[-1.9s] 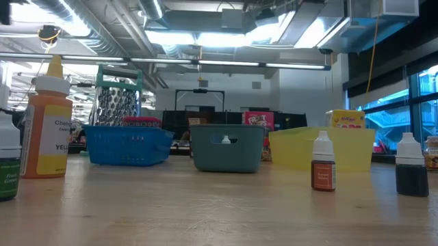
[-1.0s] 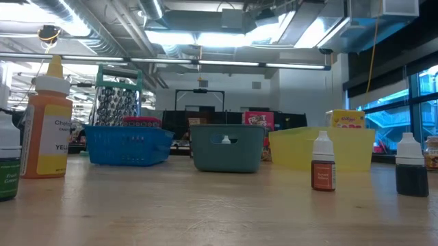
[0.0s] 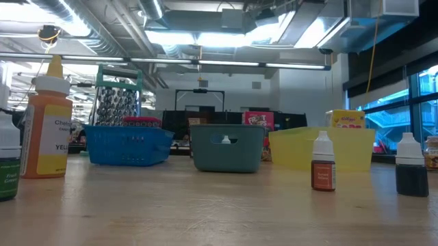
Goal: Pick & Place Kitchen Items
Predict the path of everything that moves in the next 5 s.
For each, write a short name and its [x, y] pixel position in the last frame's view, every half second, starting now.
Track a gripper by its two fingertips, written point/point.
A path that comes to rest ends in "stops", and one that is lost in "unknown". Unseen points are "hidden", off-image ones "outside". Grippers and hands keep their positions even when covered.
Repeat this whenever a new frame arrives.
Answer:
blue Frosted Flakes cereal box: hidden hidden hidden hidden hidden hidden hidden hidden hidden [23, 10] [97, 12]

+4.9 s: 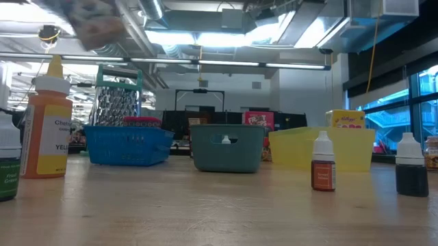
blue Frosted Flakes cereal box: [89, 11] [130, 15] [157, 13] [170, 8] [175, 5] [177, 2] [177, 2] [176, 2] [174, 3] [175, 4] [184, 7]

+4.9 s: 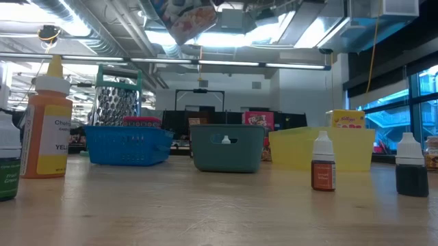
blue Frosted Flakes cereal box: [177, 8] [212, 6] [242, 6] [271, 8] [300, 9] [342, 5] [363, 10] [313, 48] [305, 63] [297, 78] [292, 93]
robot's right gripper: outside outside/[198, 3] [254, 20]/[255, 17] [281, 30]/[279, 26] [287, 15]/[285, 12] outside [352, 9]/[351, 16] [290, 48]/[294, 53] [276, 72]/[282, 76] [281, 77]/[288, 80] [279, 89]/[287, 92]

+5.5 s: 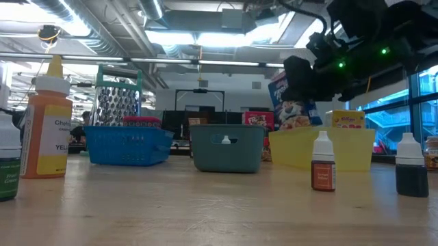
blue Frosted Flakes cereal box: [295, 102] [292, 107] [289, 111] [289, 111] [289, 112] [289, 112] [289, 113] [288, 113] [290, 114] [290, 120] [293, 128]
robot's right gripper: [282, 99]/[291, 100] [278, 106]/[287, 107] [276, 112]/[284, 113] [276, 112]/[285, 113] [277, 113]/[285, 113] [277, 114]/[285, 115] [276, 115]/[284, 116] [275, 116]/[283, 117] [278, 118]/[286, 118] [276, 118]/[285, 119] [274, 118]/[287, 119]

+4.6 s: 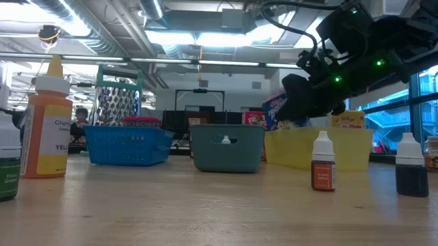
blue Frosted Flakes cereal box: [289, 122] [294, 130] stops
robot's right gripper: [275, 118]/[285, 119] [274, 118]/[287, 118] [276, 113]/[289, 112] [271, 103]/[284, 101] [262, 80]/[275, 75] [254, 48]/[266, 42] [248, 21]/[261, 19] outside outside [365, 1]/[363, 15] [377, 33]/[379, 42]

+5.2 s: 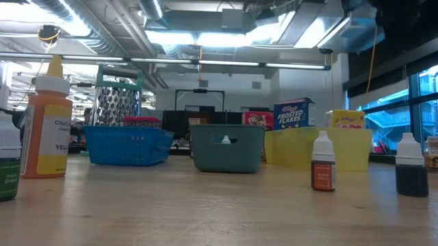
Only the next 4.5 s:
robot's right gripper: [390, 49]/[391, 56] [418, 82]/[419, 83] [429, 103]/[434, 102] outside outside [431, 127]/[434, 127] outside outside [425, 139]/[432, 136] outside

